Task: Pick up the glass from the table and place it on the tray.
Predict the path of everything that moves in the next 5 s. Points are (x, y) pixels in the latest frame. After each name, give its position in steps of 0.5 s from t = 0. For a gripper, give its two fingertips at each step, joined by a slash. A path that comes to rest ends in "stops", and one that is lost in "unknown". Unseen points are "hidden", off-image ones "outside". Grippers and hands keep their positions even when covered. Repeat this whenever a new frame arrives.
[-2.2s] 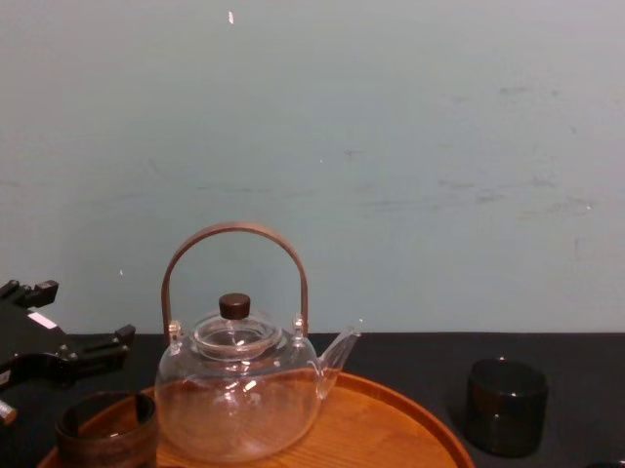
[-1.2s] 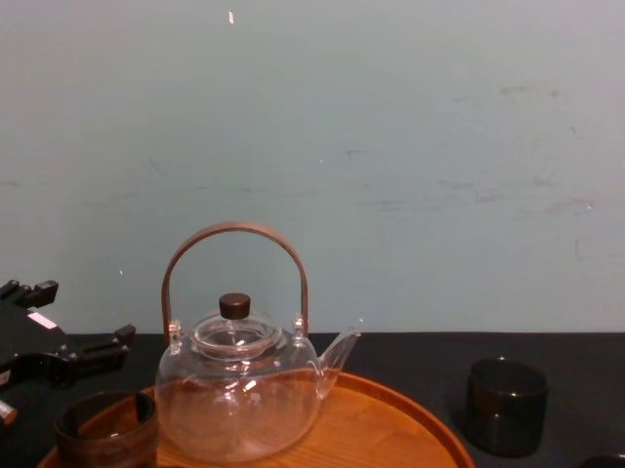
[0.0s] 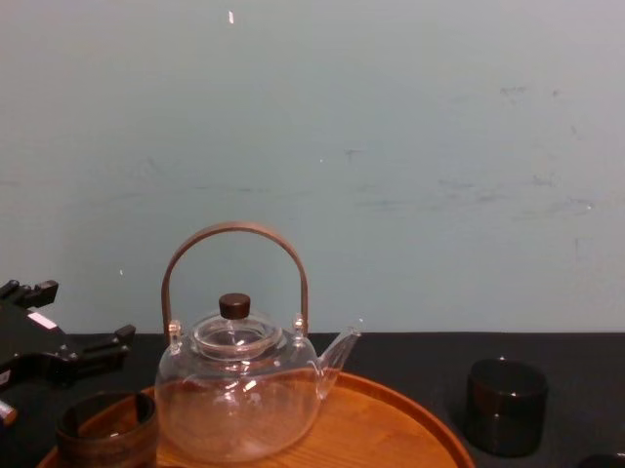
dark tinted glass: (604, 462) (600, 461) (560, 440) (460, 382) (378, 387) (346, 424) (342, 453) (338, 460) (345, 464) stops
right gripper: outside outside (548, 437)/(595, 395) (446, 369)/(496, 326) (361, 375)/(411, 330) (323, 420)/(374, 368) (316, 457)/(368, 411) (312, 466)/(365, 450) (313, 466)/(366, 461) (313, 466)/(369, 458) (333, 466)/(389, 446)

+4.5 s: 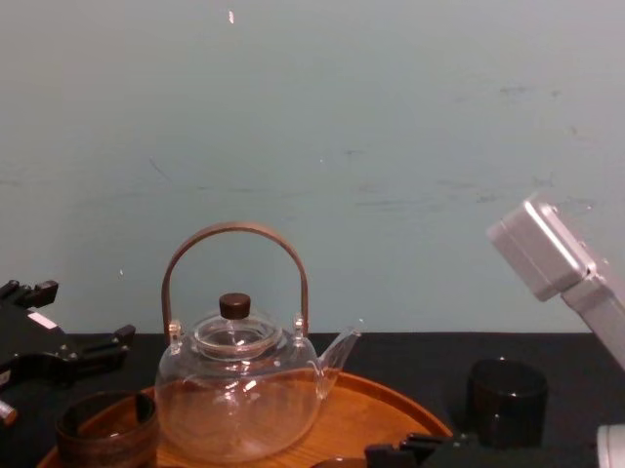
right gripper: (313, 466)/(369, 458) (333, 466)/(389, 446) (366, 466)/(423, 432) (456, 459)/(514, 405) (544, 420)/(597, 375) (545, 407)/(607, 371) (540, 396)/(610, 368) (517, 394)/(586, 365) (494, 392)/(561, 362) (478, 392)/(544, 361) (475, 393)/(538, 363)

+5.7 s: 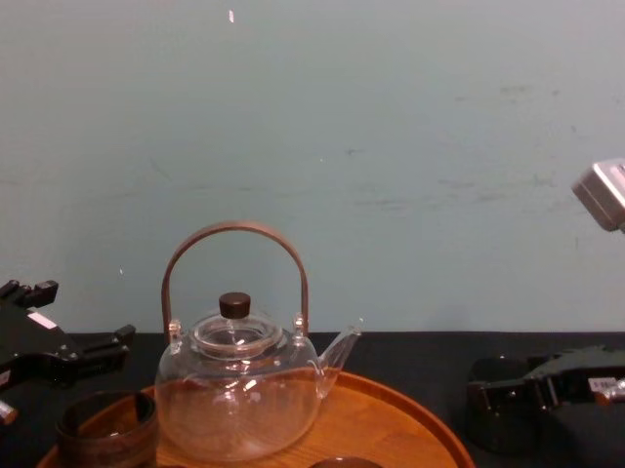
dark tinted glass: (506, 407) (505, 406) (495, 379) (484, 346) (452, 336) (392, 361) (372, 396) (380, 419) (385, 429) stops
right gripper: (470, 395)/(530, 367) (470, 393)/(528, 367) (464, 366)/(520, 339) (456, 332)/(510, 305) (427, 322)/(480, 293) (365, 348)/(418, 313) (344, 386)/(395, 346) (350, 412)/(400, 371) (353, 425)/(404, 383) (353, 431)/(407, 386) (365, 430)/(419, 383)

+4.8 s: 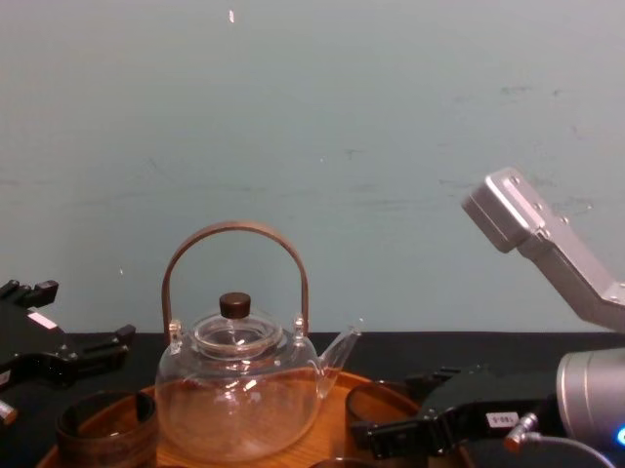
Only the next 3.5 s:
right gripper: (353, 434)/(408, 387) (383, 425)/(435, 378) (421, 406)/(472, 359) (490, 344)/(545, 301) (530, 294)/(599, 265) (544, 314)/(618, 290) (545, 328)/(619, 304) (544, 328)/(618, 305)

